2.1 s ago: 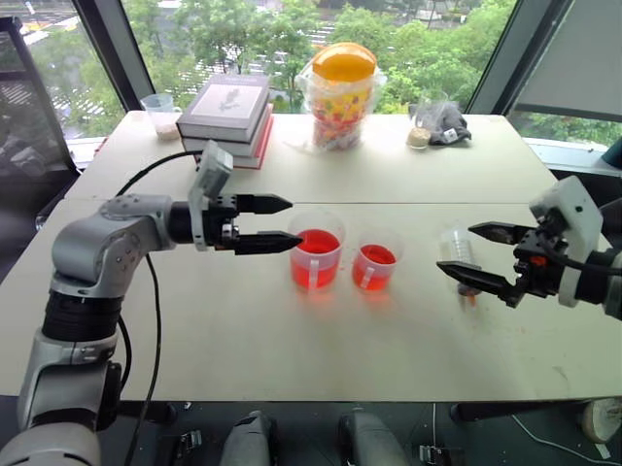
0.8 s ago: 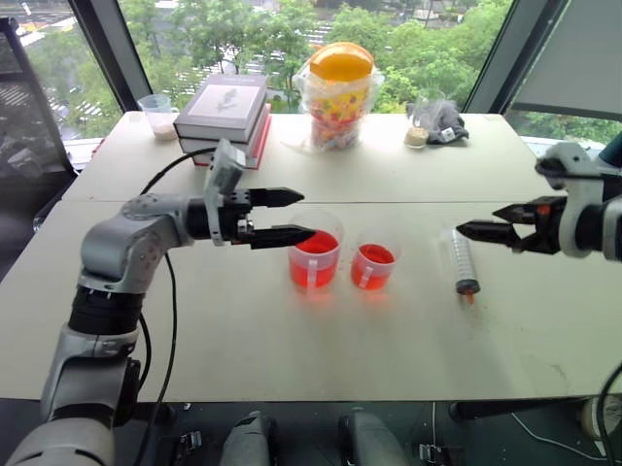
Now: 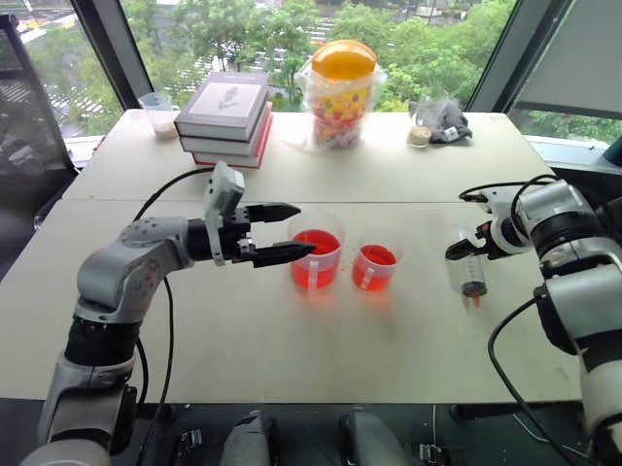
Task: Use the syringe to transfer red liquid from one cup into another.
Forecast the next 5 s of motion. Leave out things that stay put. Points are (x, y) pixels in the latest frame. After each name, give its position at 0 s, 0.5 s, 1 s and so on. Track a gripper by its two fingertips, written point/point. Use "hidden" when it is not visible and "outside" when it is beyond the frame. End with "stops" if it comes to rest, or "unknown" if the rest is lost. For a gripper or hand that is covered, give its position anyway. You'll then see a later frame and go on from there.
clear plastic syringe: (469, 262) (471, 261) (392, 95) (338, 177) (320, 212) (318, 215) (321, 212) (323, 208) (323, 206) (323, 188) (349, 159)
left gripper: (317, 247)/(301, 210) (315, 243)/(300, 206) (303, 180)/(289, 148) (312, 157)/(299, 123) (335, 159)/(327, 131) (342, 169)/(339, 157) (341, 163)/(340, 158) (343, 153)/(342, 149) (342, 146)/(340, 142) (325, 151)/(318, 132) (313, 161)/(301, 130)
right gripper: (445, 256)/(472, 240) (446, 249)/(464, 237) (372, 79)/(397, 76) (319, 167)/(349, 161) (301, 207)/(329, 197) (299, 213)/(328, 202) (302, 213)/(330, 201) (305, 212)/(333, 200) (304, 216)/(332, 204) (305, 200)/(334, 187) (327, 164)/(358, 155)

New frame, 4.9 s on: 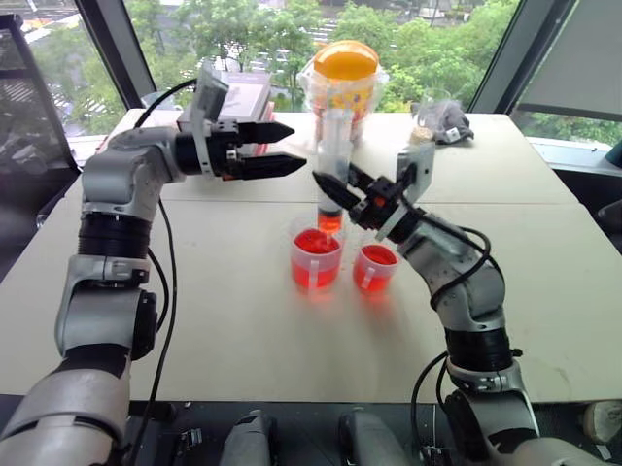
clear plastic syringe: (333, 165) (413, 133) (402, 178) (398, 185) (397, 185) (397, 185) (397, 191) (402, 173) (450, 136) (465, 242) (455, 270)
left gripper: (307, 161)/(295, 131) (336, 158)/(326, 127) (401, 138)/(393, 101) (426, 127)/(421, 116) (428, 131)/(424, 124) (427, 136)/(426, 130) (426, 144)/(425, 138) (373, 143)/(364, 114) (322, 179)/(310, 149) (324, 213)/(312, 180) (324, 229)/(313, 194)
right gripper: (312, 172)/(343, 161) (386, 134)/(419, 128) (378, 183)/(411, 174) (373, 191)/(405, 183) (373, 188)/(405, 180) (372, 185)/(406, 176) (373, 186)/(407, 177) (379, 164)/(415, 156) (430, 120)/(460, 116) (443, 230)/(464, 218) (433, 242)/(461, 231)

